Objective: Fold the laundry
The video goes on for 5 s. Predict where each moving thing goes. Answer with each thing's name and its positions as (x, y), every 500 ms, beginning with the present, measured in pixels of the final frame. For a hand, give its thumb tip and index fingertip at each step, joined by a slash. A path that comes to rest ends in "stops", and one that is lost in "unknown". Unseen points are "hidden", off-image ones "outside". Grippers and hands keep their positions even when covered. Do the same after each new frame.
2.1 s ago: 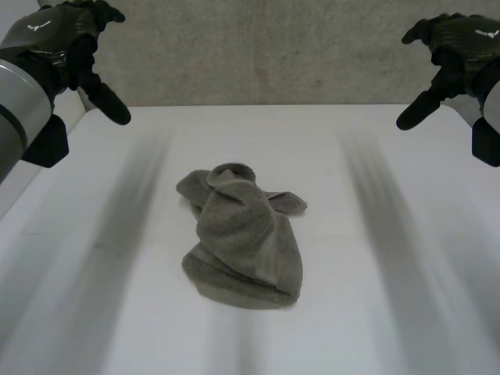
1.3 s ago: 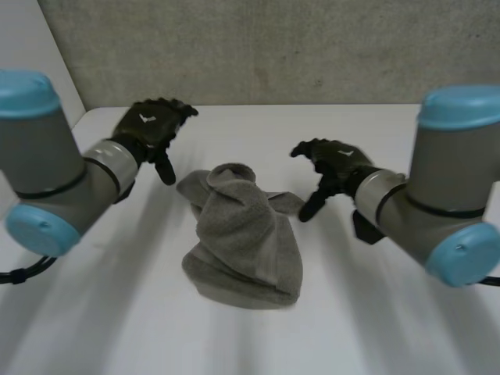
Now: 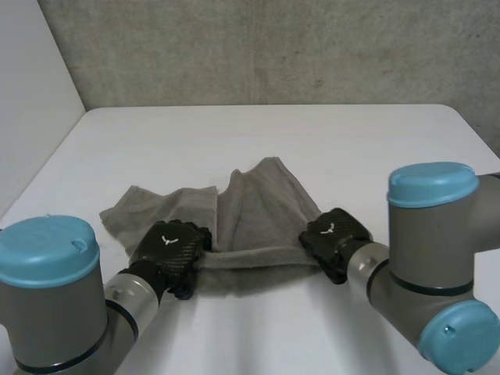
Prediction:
gray towel: (227, 227) (231, 230) (235, 233) (254, 169) (280, 126) (304, 185) (321, 198) (327, 198) (332, 186) (326, 204) (304, 171)
left robot hand: (190, 289)/(209, 247) (192, 271)/(218, 234) (194, 253)/(227, 221) (173, 158)/(189, 138) (154, 132)/(163, 93) (198, 234)/(218, 175) (246, 214)/(276, 170) (209, 181)/(222, 173) (214, 198)/(243, 152) (215, 216)/(238, 191) (192, 153)/(208, 138)
right robot hand: (325, 266)/(303, 243) (337, 258)/(316, 234) (349, 251)/(330, 225) (351, 153)/(334, 125) (357, 135)/(338, 103) (353, 208)/(328, 178) (360, 186)/(330, 152) (381, 173)/(358, 139) (371, 152)/(336, 115) (375, 162)/(342, 125) (386, 115)/(362, 83)

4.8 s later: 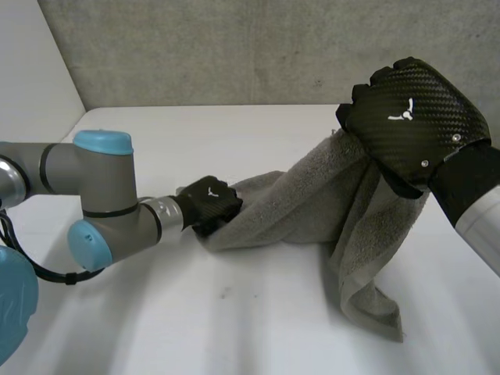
gray towel: (322, 214) (277, 107) (262, 197) (259, 219) (259, 223) (259, 223) (259, 223) (257, 222) (255, 221) (260, 189) (270, 136)
left robot hand: (215, 227)/(235, 214) (158, 41)/(166, 23) (154, 213)/(160, 195) (167, 241)/(191, 198) (162, 242)/(197, 200) (157, 246)/(191, 216) (156, 246)/(184, 223) (144, 242)/(166, 220) (129, 244)/(152, 219) (117, 190)/(137, 165) (106, 97)/(117, 74)
right robot hand: (377, 167)/(345, 130) (400, 37)/(388, 12) (357, 218)/(338, 192) (356, 258)/(337, 233) (358, 265)/(338, 241) (356, 267)/(336, 243) (355, 267)/(335, 244) (355, 269)/(335, 246) (357, 266)/(337, 243) (373, 200)/(354, 175) (397, 94)/(380, 67)

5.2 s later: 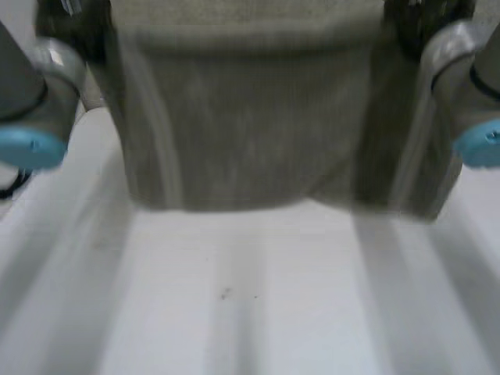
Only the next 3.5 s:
gray towel: (273, 115) (268, 166) (271, 195) (270, 197) (269, 197) (271, 194) (282, 208) (287, 239)
left robot hand: (102, 59)/(109, 37) (120, 150)/(126, 134) (112, 186)/(118, 170) (101, 180)/(108, 165) (98, 179)/(104, 165) (93, 187)/(100, 171) (89, 217)/(101, 195) (98, 231)/(115, 205)
right robot hand: (407, 52)/(390, 23) (360, 196)/(342, 173) (366, 244)/(345, 213) (387, 256)/(369, 219) (393, 259)/(376, 229) (416, 249)/(399, 229) (476, 226)/(454, 204) (468, 235)/(441, 211)

